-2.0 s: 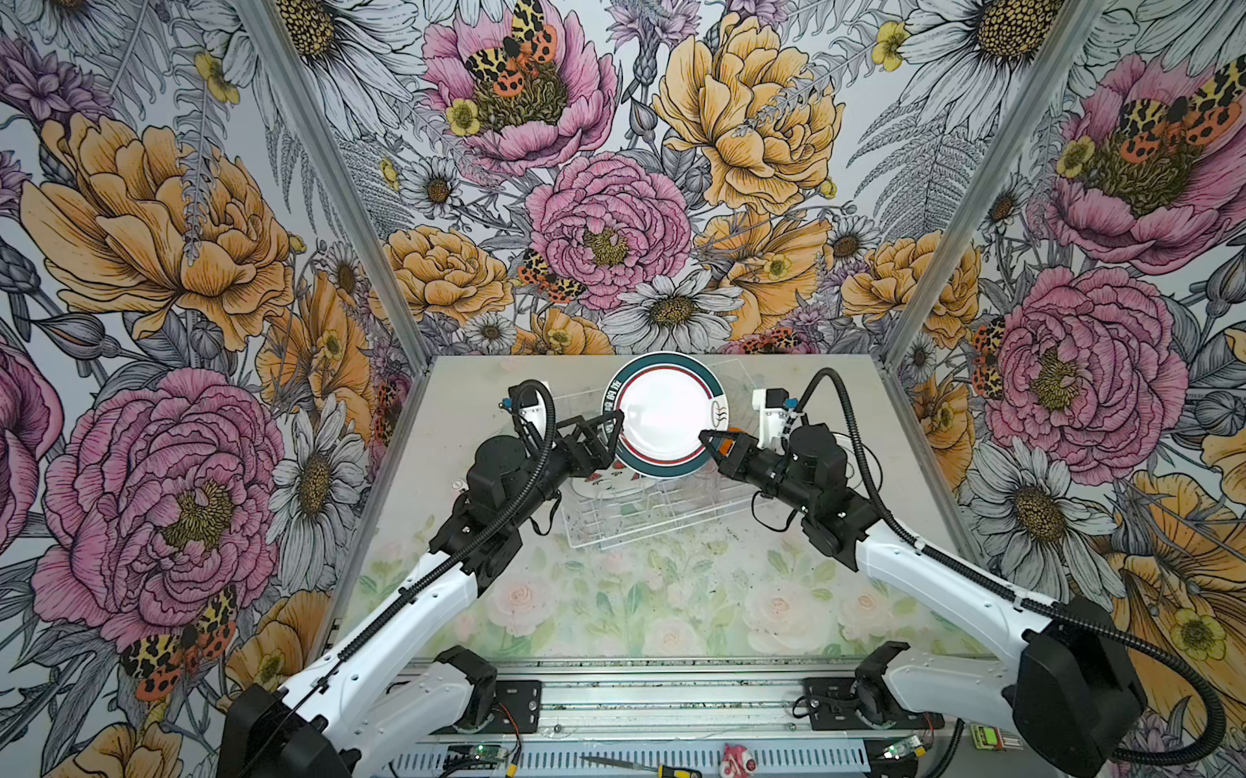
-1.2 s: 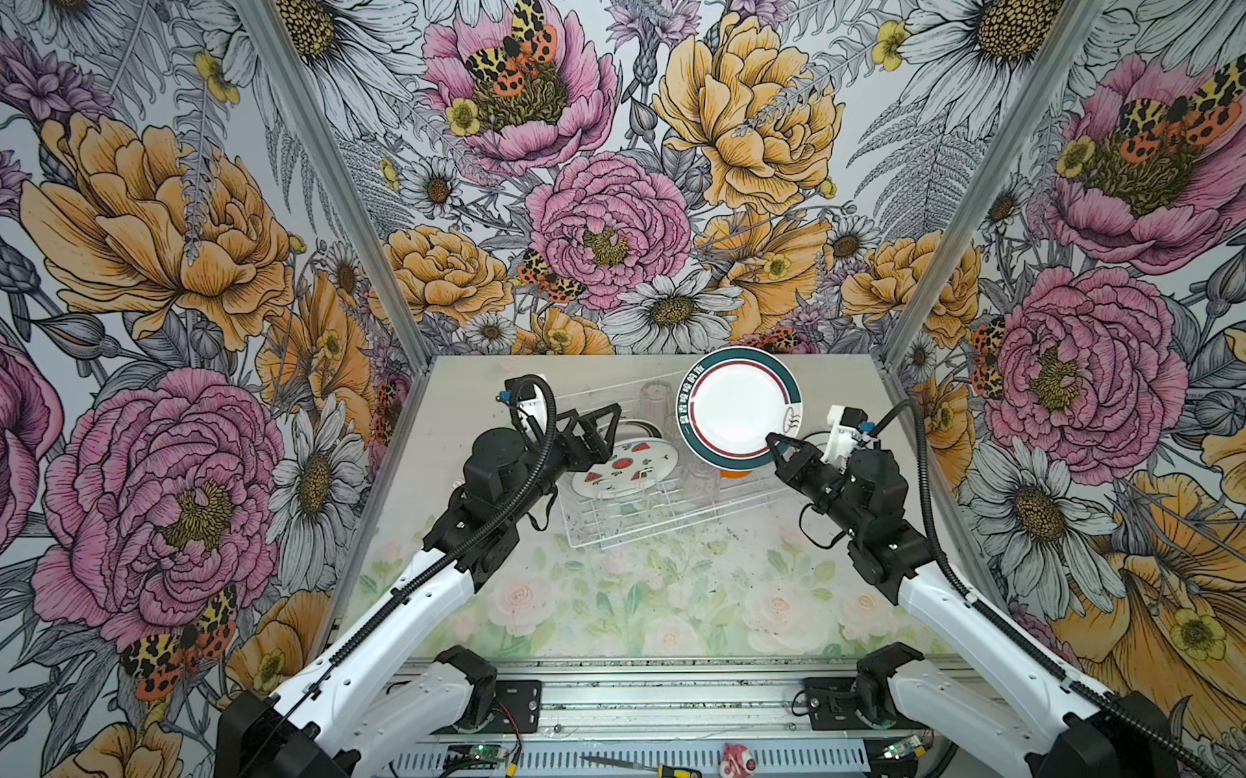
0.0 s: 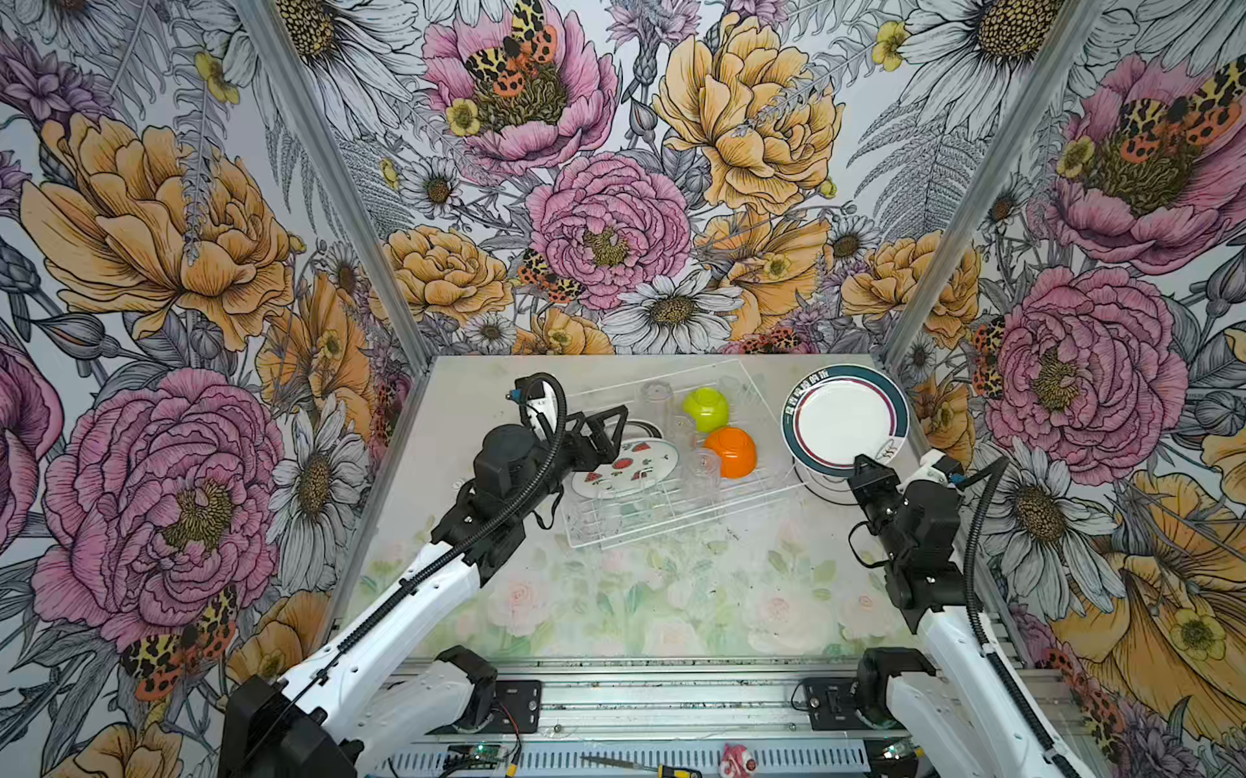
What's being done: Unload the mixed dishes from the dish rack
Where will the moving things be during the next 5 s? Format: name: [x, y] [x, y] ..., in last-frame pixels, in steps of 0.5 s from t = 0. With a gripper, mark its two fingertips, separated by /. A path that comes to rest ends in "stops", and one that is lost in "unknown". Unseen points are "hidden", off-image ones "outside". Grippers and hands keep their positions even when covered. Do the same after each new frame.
green-rimmed white plate: [845, 420] [846, 432] [846, 445] [847, 457] [840, 457] stops
robot's left gripper: [585, 415]/[625, 411] [584, 420]/[624, 414] [583, 420]/[624, 415] [584, 421]/[624, 415] [580, 423]/[621, 417] [572, 427]/[612, 422] [567, 430]/[609, 425] [571, 432]/[613, 426] [570, 443]/[615, 439] [572, 460]/[619, 459] [582, 461]/[630, 464]
robot's right gripper: [860, 457]/[861, 459] [868, 472]/[869, 474] [875, 488]/[876, 490] [861, 484]/[863, 486] [853, 482]/[854, 484] [842, 470]/[854, 498] [849, 464]/[863, 497] [854, 476]/[870, 508] [845, 468]/[863, 497] [834, 456]/[851, 478] [833, 454]/[851, 474]

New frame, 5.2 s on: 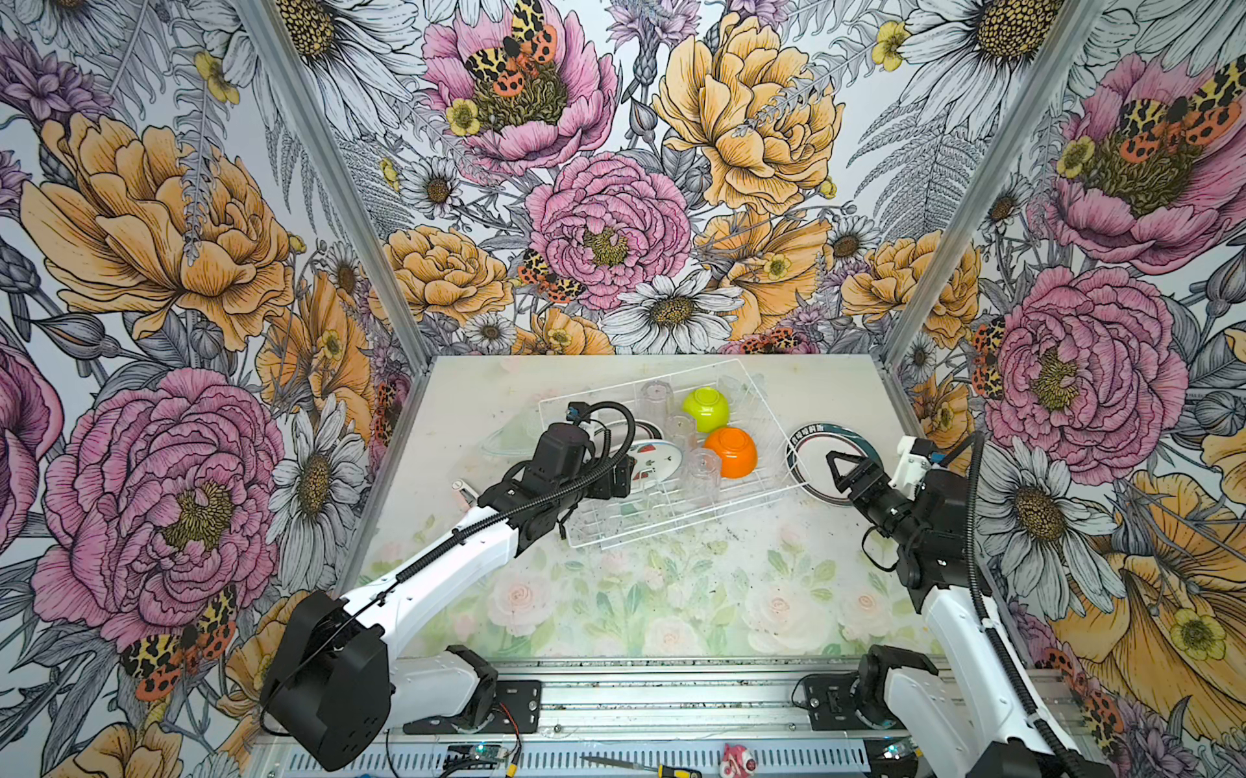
robot's left gripper: [585, 459]/[633, 463] [593, 460]/[641, 467] [602, 459]/[647, 469] [604, 459]/[643, 469] [608, 453]/[636, 465] [601, 458]/[619, 468] [584, 450]/[599, 456] [586, 452]/[597, 456] [585, 451]/[594, 454] [580, 439]/[586, 441] [577, 440]/[588, 443]

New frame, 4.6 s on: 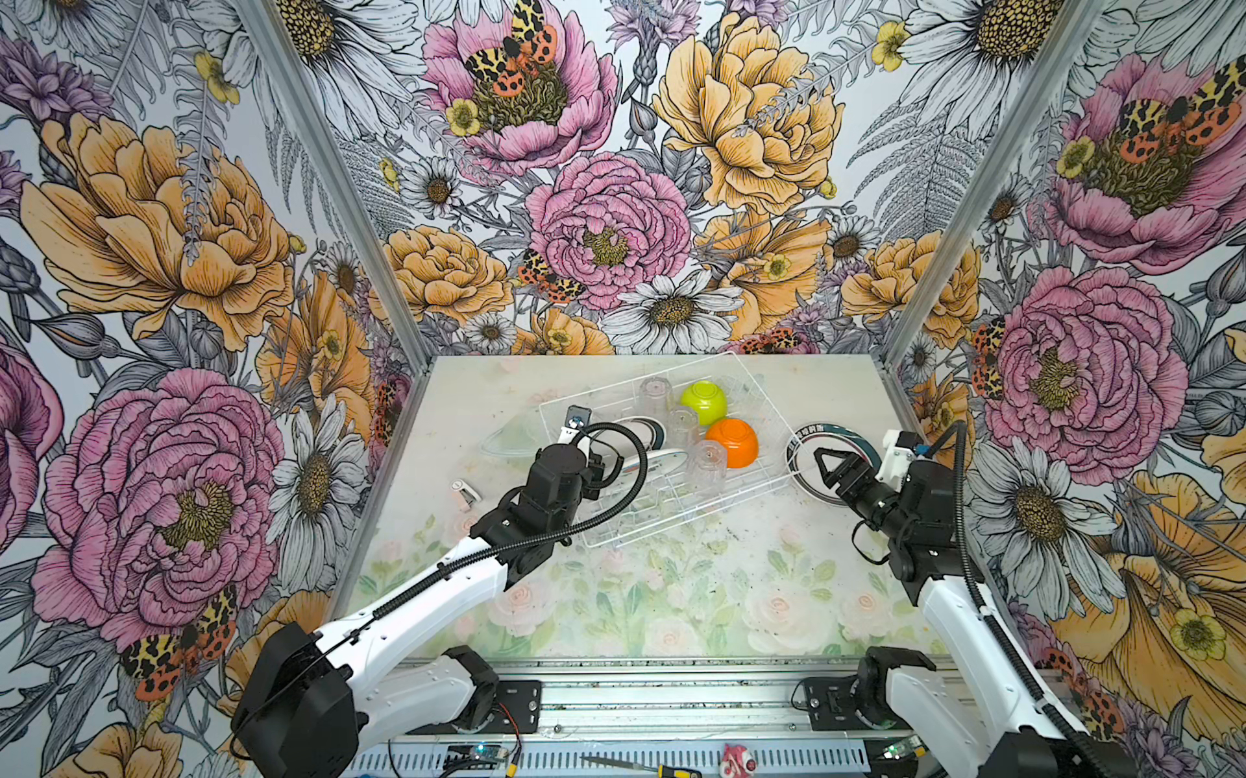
watermelon pattern plate: [631, 465] [630, 465] [629, 465] [629, 465] [630, 465] [630, 465] [627, 463] [623, 461] [613, 453] [627, 434] [636, 425]
lime green bowl: [703, 403] [703, 403] [703, 403] [703, 403] [703, 403] [699, 401] [681, 391] [662, 381] [650, 379] [650, 379] hidden
orange bowl: [730, 442] [730, 442] [730, 442] [730, 442] [730, 442] [728, 439] [715, 425] [703, 410] [693, 405] stops
clear glass: [656, 399] [656, 399] [656, 399] [656, 399] [656, 399] [653, 398] [637, 394] [621, 391] stops
clear glass: [681, 428] [681, 428] [681, 428] [681, 428] [681, 428] [679, 426] [670, 418] [660, 410] [650, 407] [650, 407] hidden
clear glass: [707, 465] [707, 465] [707, 465] [707, 465] [707, 465] [706, 462] [701, 449] [697, 436] stops
robot's left gripper: [579, 439]/[586, 441] [577, 440]/[594, 444] [605, 449]/[631, 461] [624, 436]/[651, 451] [620, 447]/[654, 466] [621, 450]/[639, 461] [628, 449]/[638, 455] [611, 449]/[619, 454] [599, 443]/[606, 446] [604, 434]/[611, 437] [611, 432]/[619, 434]
robot's right gripper: [817, 451]/[836, 470] [816, 451]/[835, 470] [816, 451]/[835, 470] [817, 446]/[836, 465] [815, 444]/[834, 464] [814, 442]/[834, 462] [812, 439]/[832, 460] [810, 432]/[828, 453] [804, 431]/[822, 451] [807, 432]/[825, 450] [778, 446]/[795, 458]

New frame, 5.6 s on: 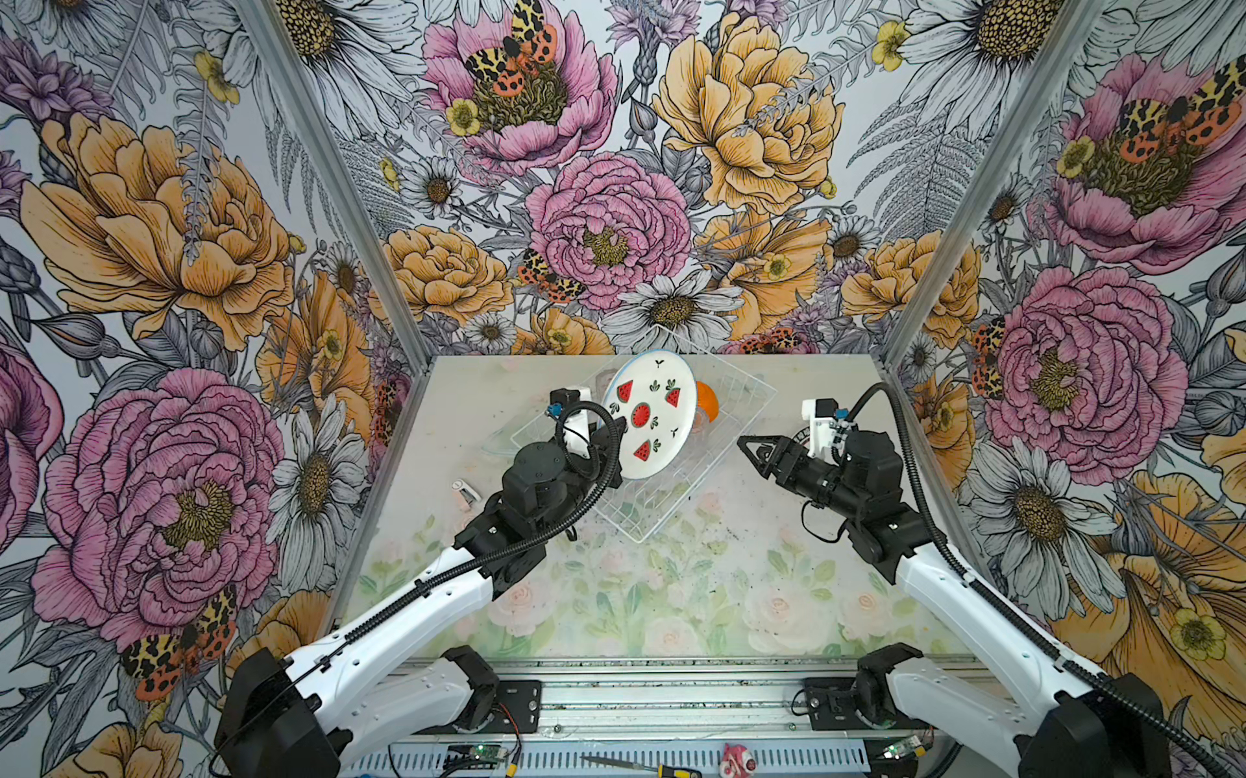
watermelon pattern plate: [648, 414] [657, 402] [671, 390] [686, 383] [694, 380] [693, 383] [705, 392] [761, 412] [824, 437] [846, 458] [850, 478]
robot's left gripper: [616, 418]/[623, 419] [622, 410]/[629, 411] [638, 399]/[644, 400] [651, 394]/[656, 395] [664, 395]/[668, 394] [661, 390]/[669, 388] [652, 397]/[680, 393] stops
robot's right gripper: [740, 440]/[757, 450] [733, 435]/[750, 445] [732, 414]/[747, 422] [726, 406]/[739, 412] [728, 395]/[732, 397] [735, 387]/[735, 388] [739, 403]/[740, 404] [797, 426]/[798, 429] [858, 456]/[860, 460] [873, 485]/[874, 489] [876, 499]/[878, 503]

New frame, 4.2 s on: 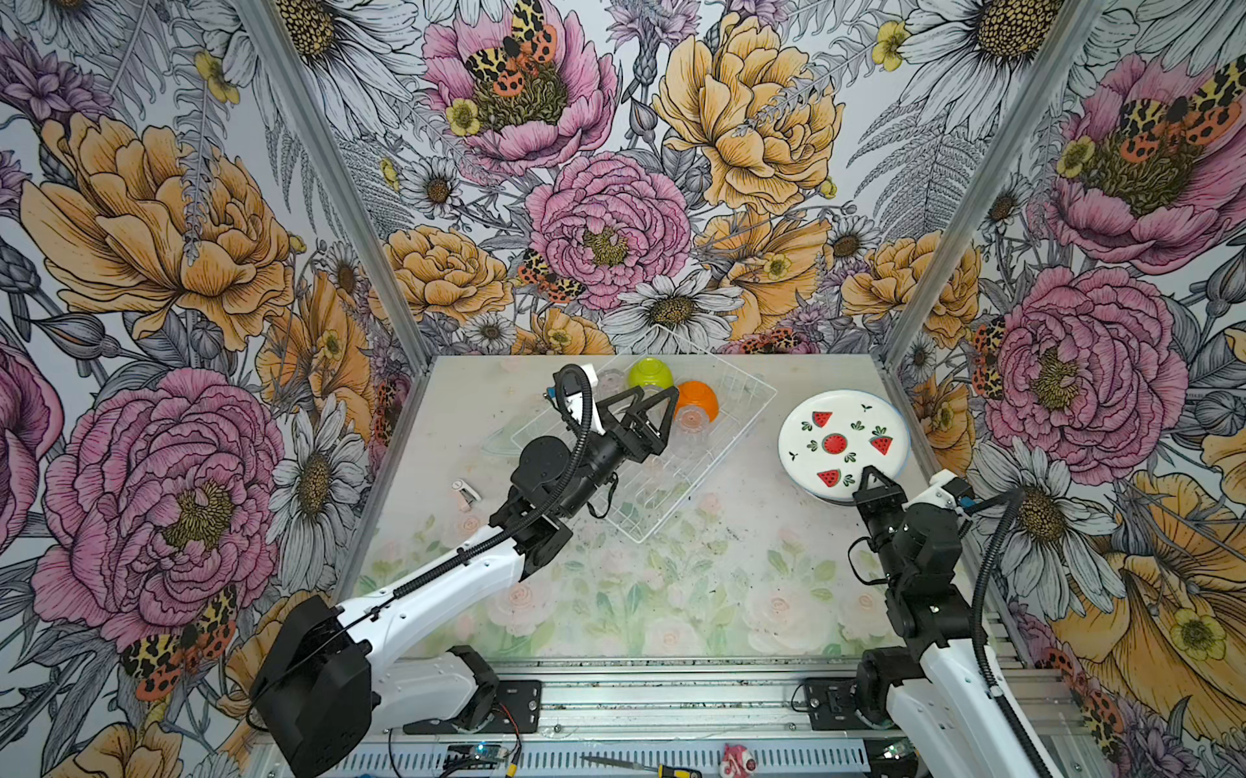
watermelon pattern plate: [843, 445] [847, 465] [851, 480] [852, 476] [849, 477] [844, 475] stops
robot's left gripper: [643, 389]/[677, 392] [644, 390]/[678, 393] [648, 393]/[682, 395] [648, 391]/[682, 393] [648, 391]/[682, 393] [649, 391]/[684, 393] [650, 389]/[683, 391] [638, 389]/[671, 390] [618, 392]/[655, 393] [579, 412]/[631, 416] [577, 428]/[623, 434]
robot's right gripper: [868, 468]/[869, 472] [875, 489]/[876, 493] [874, 501]/[876, 505] [875, 493]/[877, 497] [872, 490]/[878, 505] [863, 479]/[875, 509] [853, 466]/[874, 510] [854, 464]/[877, 507] [855, 461]/[882, 501] [860, 446]/[893, 481] [843, 457]/[870, 487]

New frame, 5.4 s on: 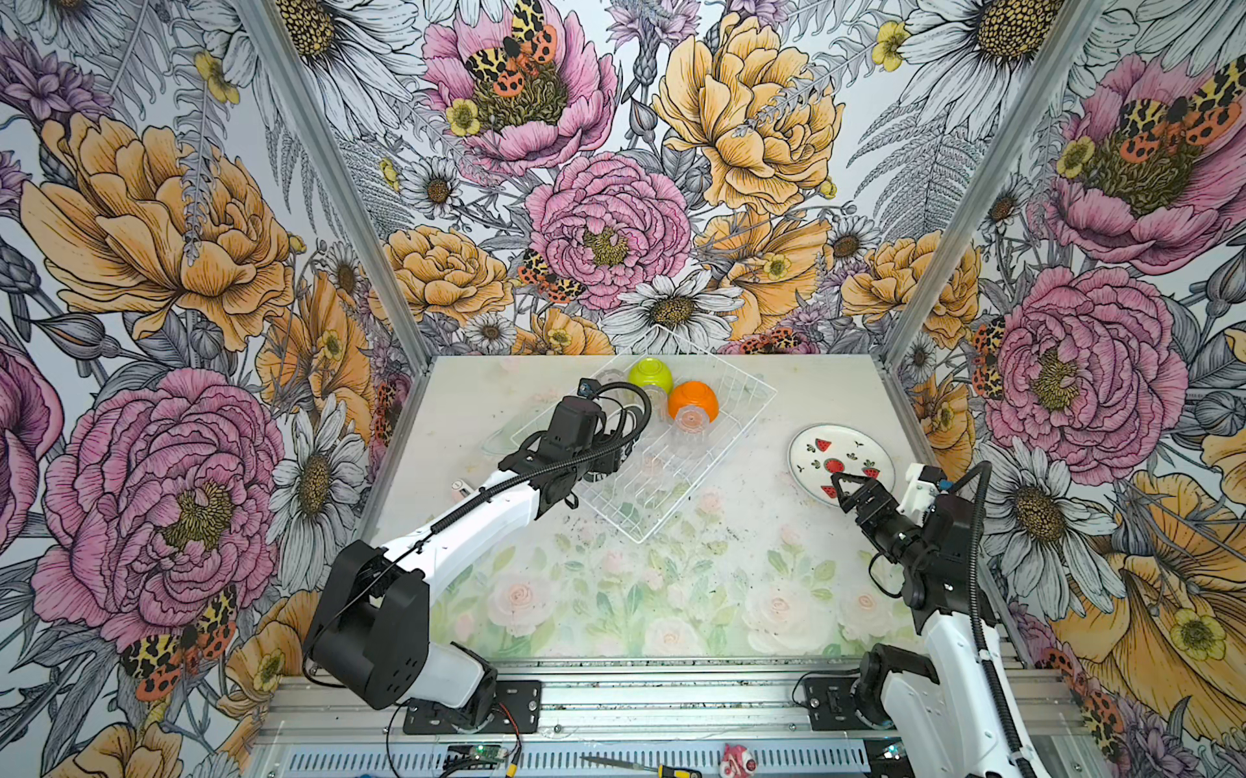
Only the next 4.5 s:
green-rimmed white plate: hidden hidden [602, 436] [602, 429] [602, 420] [608, 408] [632, 396] [671, 394] [687, 389] [699, 389]
robot's left gripper: [584, 433]/[619, 439] [591, 437]/[611, 441] [587, 435]/[596, 437] [592, 437]/[596, 439] [590, 434]/[593, 435] [591, 407]/[594, 408] [601, 401]/[605, 401] [634, 407]/[637, 407] [653, 407]/[655, 407] [663, 405]/[665, 404]
robot's right gripper: [835, 475]/[857, 504] [833, 477]/[855, 507] [832, 480]/[853, 511] [834, 479]/[854, 509] [834, 482]/[853, 512] [830, 481]/[849, 510] [802, 474]/[822, 495] [756, 446]/[778, 463] [738, 416]/[754, 429] [727, 402]/[735, 409]

